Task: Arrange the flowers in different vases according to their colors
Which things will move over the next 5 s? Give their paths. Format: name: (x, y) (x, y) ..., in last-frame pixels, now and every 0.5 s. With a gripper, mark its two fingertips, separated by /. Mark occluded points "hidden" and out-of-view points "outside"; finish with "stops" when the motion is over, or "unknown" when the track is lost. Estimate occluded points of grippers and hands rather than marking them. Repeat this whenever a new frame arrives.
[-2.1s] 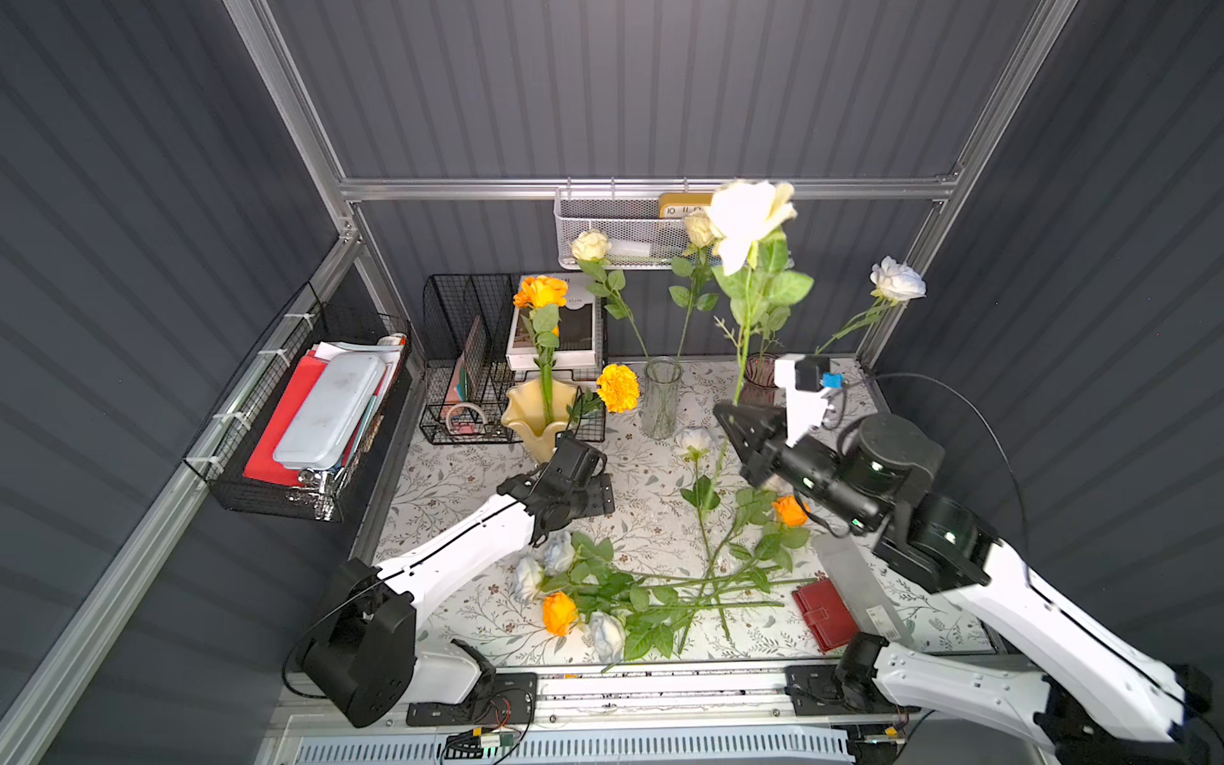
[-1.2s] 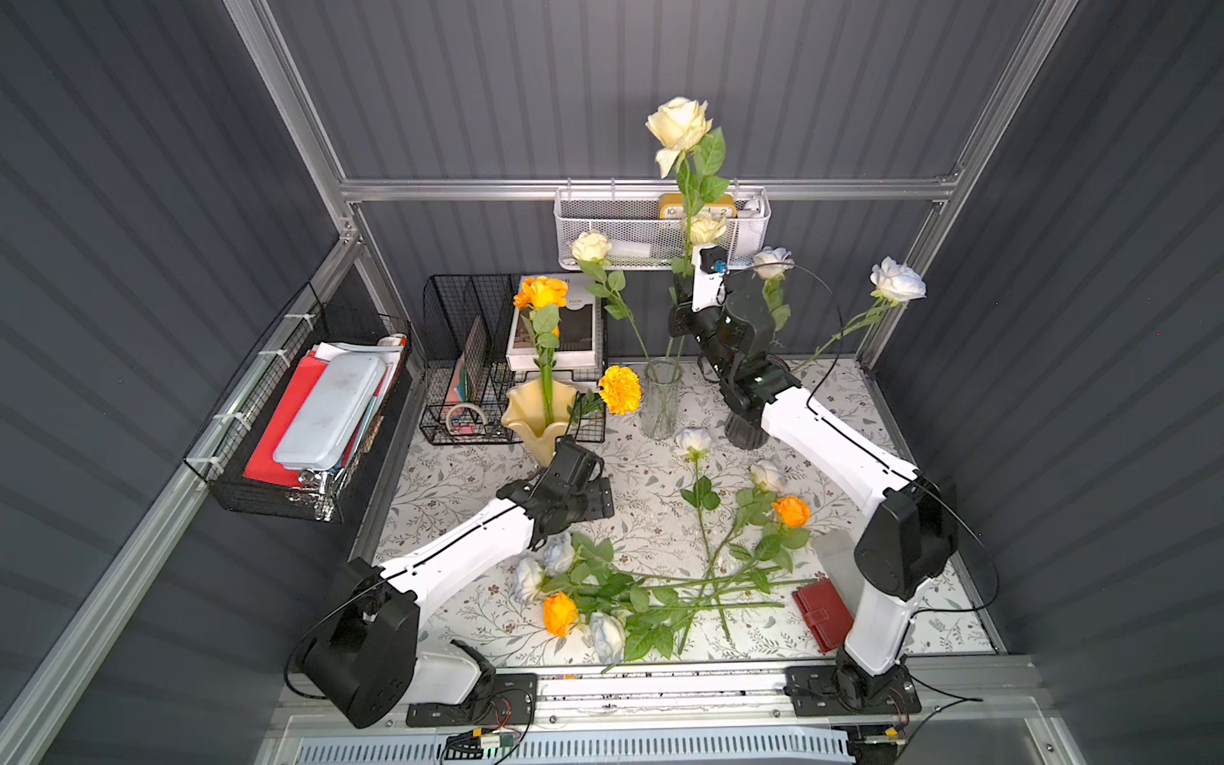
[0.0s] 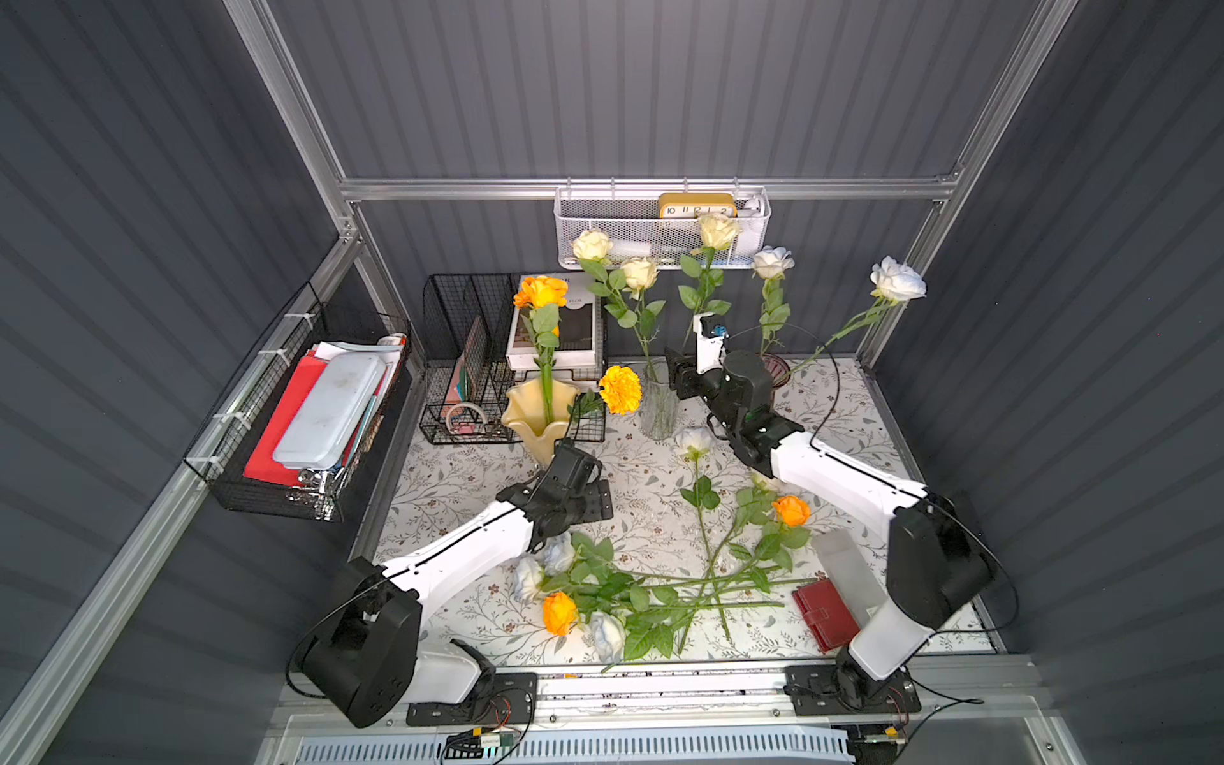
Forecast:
white rose: (706, 522) (706, 522) (706, 522) (705, 515) (723, 461) (743, 381) (817, 250) (820, 243) (787, 309) (777, 333) (777, 333)
robot's right gripper: (666, 350)/(695, 341) (675, 489)/(700, 483) (690, 538)/(711, 535) (696, 522)/(697, 522) (717, 480)/(718, 479) (723, 413)/(725, 413) (767, 302)/(768, 302) (796, 278)/(798, 278) (767, 321)/(794, 321) (752, 392)/(779, 389) (670, 542)/(687, 525)

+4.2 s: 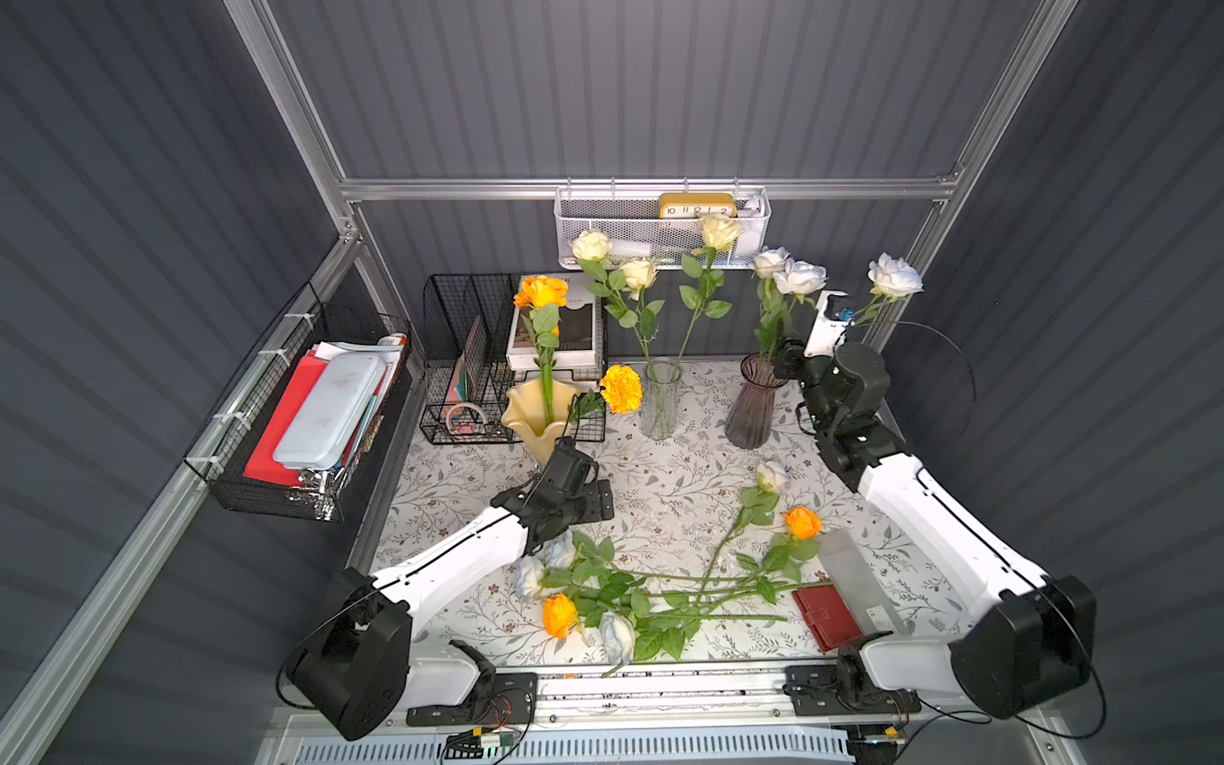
white rose: (635, 570) (635, 570) (635, 570) (635, 570) (636, 566) (644, 537) (651, 505) (657, 462) (662, 454) (671, 463) (698, 444)
white rose: (732, 539) (732, 539) (732, 539) (732, 539) (728, 537) (725, 535) (724, 531) (738, 532) (754, 539) stops
robot's left gripper: (569, 500)/(608, 496) (568, 498)/(608, 494) (558, 494)/(598, 487) (558, 496)/(598, 489) (558, 496)/(598, 489) (558, 496)/(598, 489) (558, 492)/(598, 484) (558, 476)/(598, 468) stops
robot's right gripper: (780, 322)/(811, 322) (694, 477)/(716, 467) (667, 565)/(681, 545) (667, 582)/(678, 562) (664, 579)/(670, 566) (664, 559)/(664, 557) (667, 516)/(668, 514) (675, 478)/(676, 477) (669, 457)/(670, 456) (690, 491)/(690, 490) (739, 511)/(740, 510)

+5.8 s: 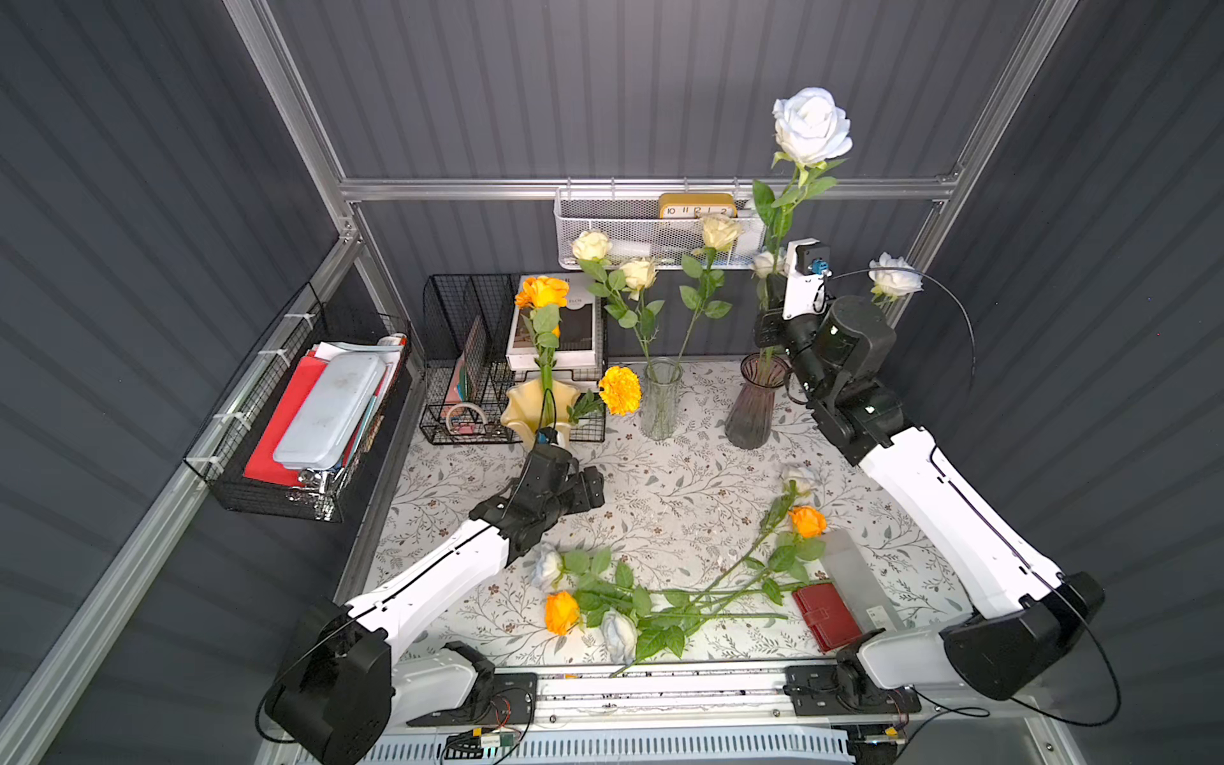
white rose: (777, 333) (777, 333) (748, 341) (733, 344) stops
white rose: (790, 214) (782, 258) (769, 313) (765, 335) stops
white rose: (645, 581) (645, 581) (645, 581) (645, 581) (645, 581) (645, 581) (645, 581) (645, 580) (659, 551) (678, 514) (696, 478)
orange rose: (646, 612) (646, 612) (646, 612) (646, 612) (646, 612) (646, 612) (646, 612) (646, 612) (646, 605) (646, 596) (646, 587)
orange rose: (771, 564) (771, 564) (771, 564) (771, 564) (771, 564) (771, 564) (771, 564) (771, 564) (773, 555) (776, 545) (778, 534)
robot's right gripper: (771, 276)/(772, 275) (772, 299)/(774, 298) (765, 317)/(792, 315) (723, 421)/(746, 414) (675, 567)/(688, 547) (661, 596)/(668, 575) (655, 596)/(659, 582) (653, 598)/(655, 588) (658, 566)/(659, 564) (678, 502)/(678, 501) (699, 474)/(700, 472)

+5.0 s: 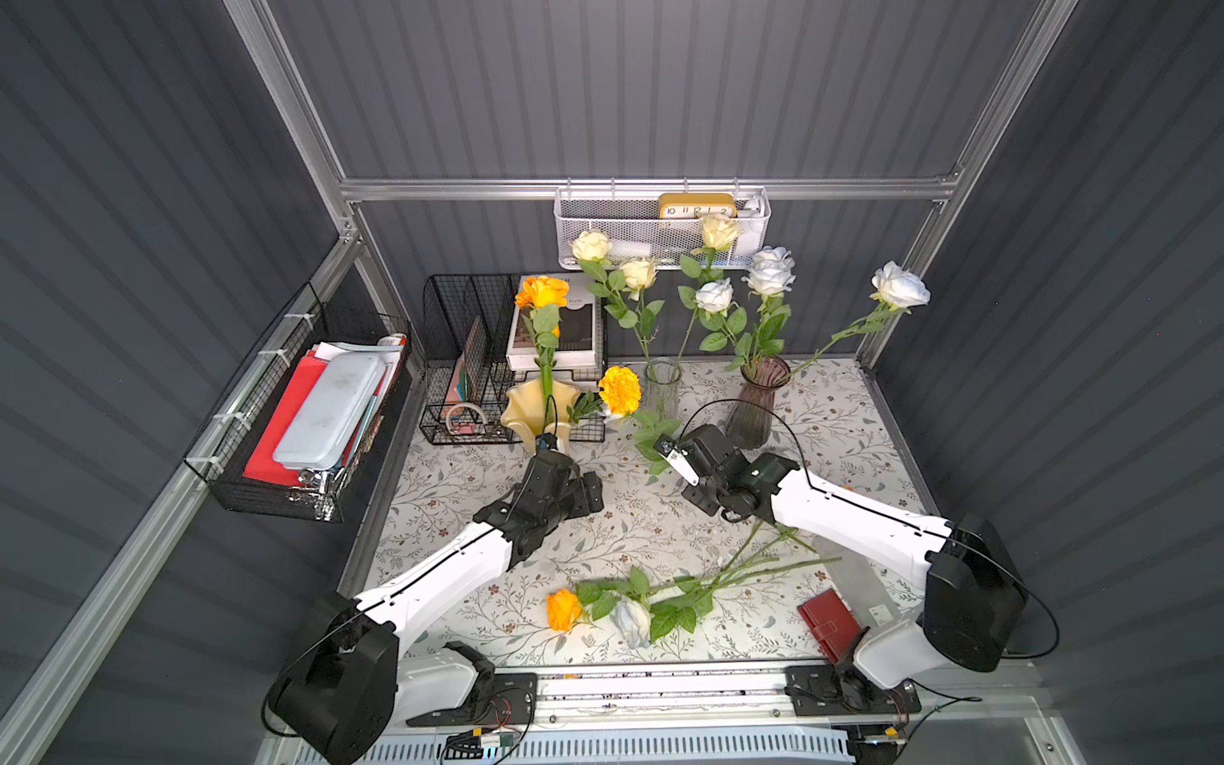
white rose: (696, 478) (712, 430) (722, 397) (731, 367) (762, 320) (793, 273) (756, 306) (726, 349) stops
orange rose: (778, 534) (777, 513) (774, 506) stops
robot's right gripper: (699, 474)/(700, 472) (713, 440)/(714, 438) (715, 405)/(717, 404) (712, 361)/(714, 360) (768, 279)/(771, 279) (778, 282)/(780, 282) (763, 326)/(789, 323) (711, 431)/(733, 423) (674, 530)/(690, 514) (670, 559)/(677, 536) (667, 570)/(671, 548)

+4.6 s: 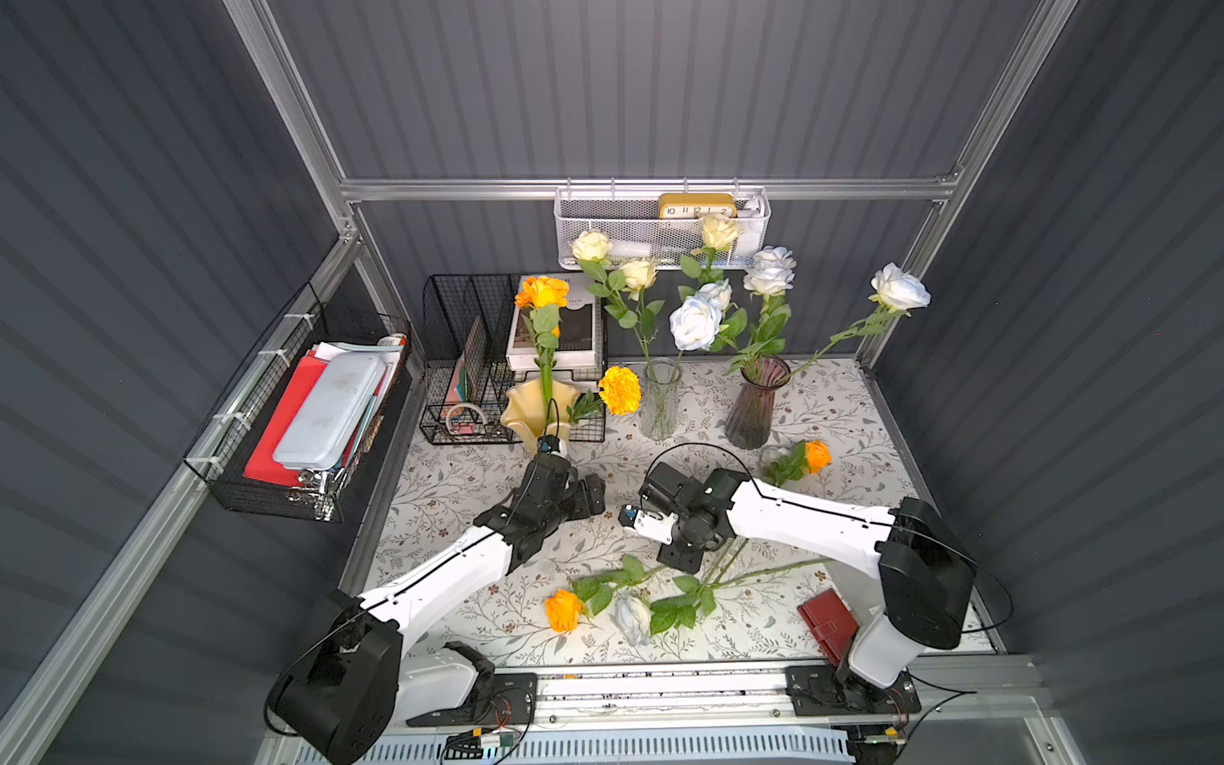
orange rose: (643, 576) (643, 576) (645, 541) (627, 495) (595, 472) (557, 452) (507, 343) (482, 245) (518, 352) (499, 360) (499, 360)
orange rose: (771, 503) (771, 503) (784, 516) (794, 526) stops
robot's left gripper: (561, 490)/(601, 484) (558, 489)/(598, 483) (551, 488)/(592, 480) (540, 474)/(582, 464) (531, 459)/(569, 452) (536, 470)/(536, 470) (545, 480)/(545, 480) (543, 480)/(543, 480) (542, 478)/(542, 478) (540, 477)/(564, 484) (609, 499)/(640, 511)
robot's right gripper: (669, 566)/(674, 542) (667, 570)/(670, 550) (665, 549)/(666, 548) (644, 494)/(644, 492) (611, 481)/(611, 479) (586, 479)/(586, 477) (528, 393)/(529, 391) (486, 319)/(487, 317) (514, 380)/(529, 364) (574, 345)/(598, 317) (767, 389)/(801, 392)

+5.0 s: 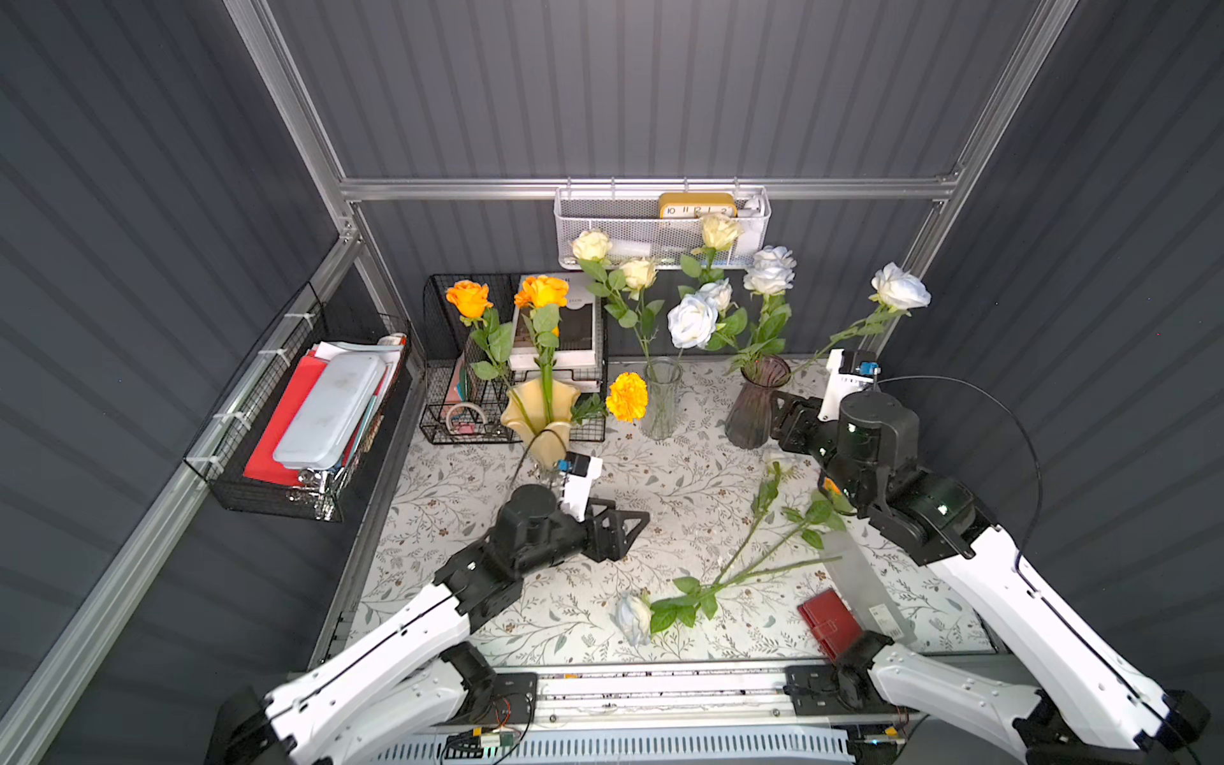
white rose: (753, 520) (753, 520) (753, 520) (753, 520) (750, 519) (737, 505) (728, 467) (732, 433) (752, 415) (773, 322) (765, 283)
white rose: (706, 595) (706, 595) (706, 595) (706, 595) (705, 595) (698, 589) (684, 576) stops
robot's left gripper: (615, 503)/(646, 516) (680, 505)/(715, 523) (723, 508)/(755, 530) (736, 518)/(765, 541) (742, 521)/(753, 529) (726, 522)/(728, 523) (713, 479)/(714, 480) (718, 443)/(720, 443) (745, 434)/(747, 435) (760, 332)/(762, 333) (778, 302)/(779, 303)
robot's right gripper: (772, 396)/(806, 401) (795, 461)/(826, 474) (826, 468)/(852, 488) (827, 469)/(852, 489) (826, 470)/(849, 489) (824, 474)/(847, 492) (823, 476)/(847, 494) (817, 474)/(840, 491) (813, 473)/(835, 490) (807, 474)/(829, 490) (803, 478)/(825, 493)

